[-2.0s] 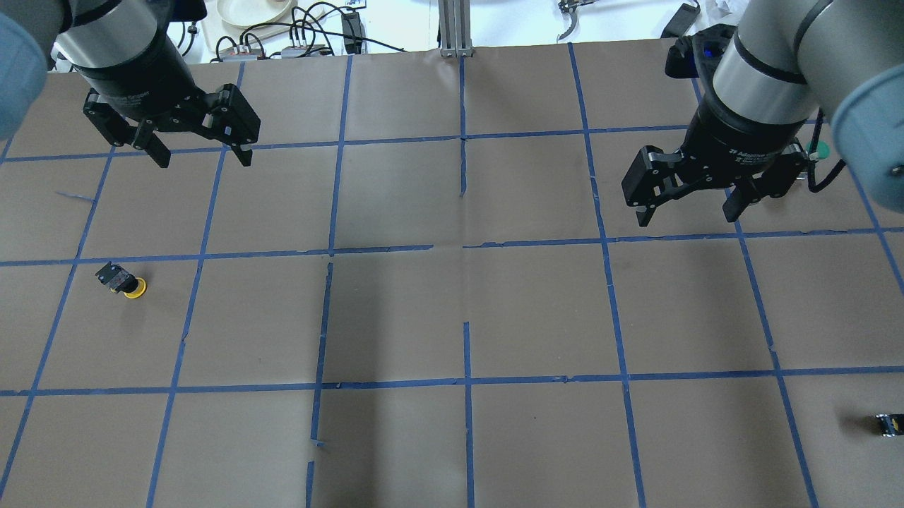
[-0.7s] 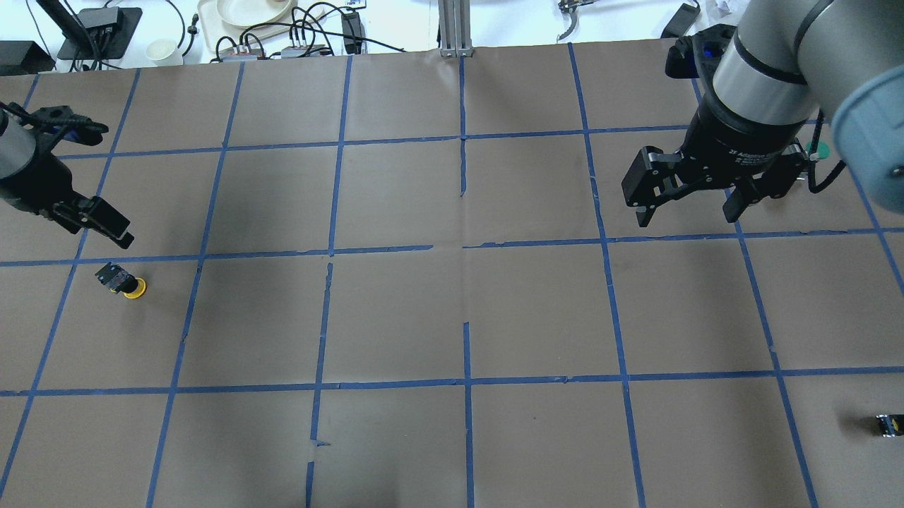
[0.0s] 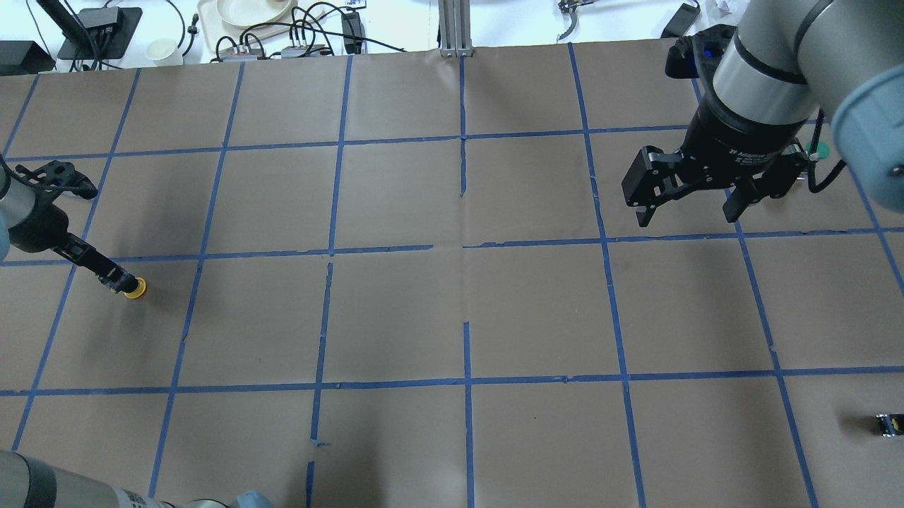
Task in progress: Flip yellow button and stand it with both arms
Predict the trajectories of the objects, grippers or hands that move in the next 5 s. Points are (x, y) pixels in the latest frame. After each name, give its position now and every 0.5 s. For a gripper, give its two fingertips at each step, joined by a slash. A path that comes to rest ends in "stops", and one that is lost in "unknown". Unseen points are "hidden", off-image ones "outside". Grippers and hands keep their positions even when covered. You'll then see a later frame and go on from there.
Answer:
yellow push button: (121, 281) (121, 281) (128, 271) (214, 249) (301, 213) (388, 164) (435, 120) (444, 110) stops
robot's left gripper: (83, 257)/(116, 276) (100, 268)/(124, 284) (112, 264)/(123, 273) (177, 243)/(187, 251) (291, 219)/(302, 221) (377, 170)/(386, 158) (425, 130)/(427, 108) (433, 123)/(432, 100) stops
robot's right gripper: (644, 221)/(724, 217) (644, 221)/(724, 217) (644, 221)/(724, 217) (632, 214)/(712, 215) (579, 182)/(652, 209) (555, 145)/(617, 193) (536, 91)/(578, 164) (513, 46)/(539, 133) (482, 55)/(504, 144) (462, 76)/(485, 163) (463, 70)/(484, 157)

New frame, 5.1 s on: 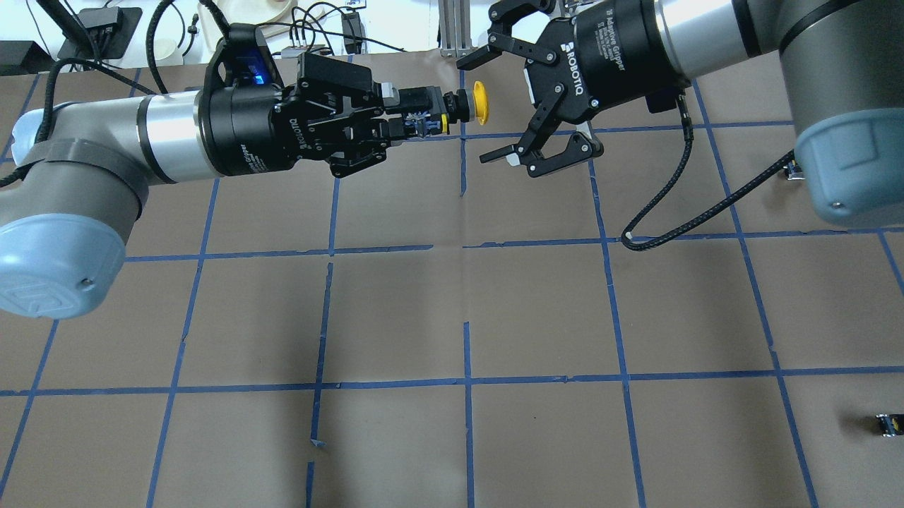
yellow push button: (445, 110) (445, 111) (449, 109) (507, 95) (577, 103) (693, 182) (785, 221) (820, 237) (840, 253) (845, 263) (846, 270)
robot's left gripper: (433, 124)/(431, 101) (433, 125)/(432, 102) (431, 131)/(430, 98) (425, 147)/(425, 97) (390, 183)/(410, 146) (291, 192)/(331, 174) (190, 190)/(248, 188) (170, 173)/(243, 178) (176, 165)/(247, 165) stops
robot's right gripper: (462, 71)/(483, 156) (459, 93)/(470, 138) (462, 92)/(472, 131) (512, 55)/(520, 95) (580, 81)/(596, 113) (695, 166)/(721, 179) (782, 206)/(809, 203) (807, 227)/(833, 217) (832, 244)/(855, 232) (846, 260)/(867, 247) (846, 267)/(866, 254)

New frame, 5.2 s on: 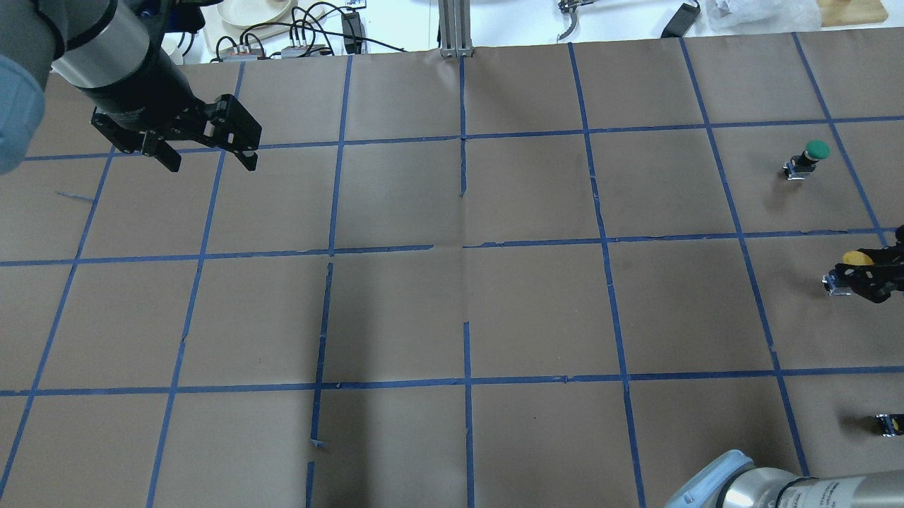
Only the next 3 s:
robot's right gripper: (843, 269)/(862, 256) (842, 270)/(861, 257) (837, 274)/(860, 259) (845, 289)/(892, 265) (847, 275)/outside (808, 221)/(876, 221) (713, 204)/(791, 214)

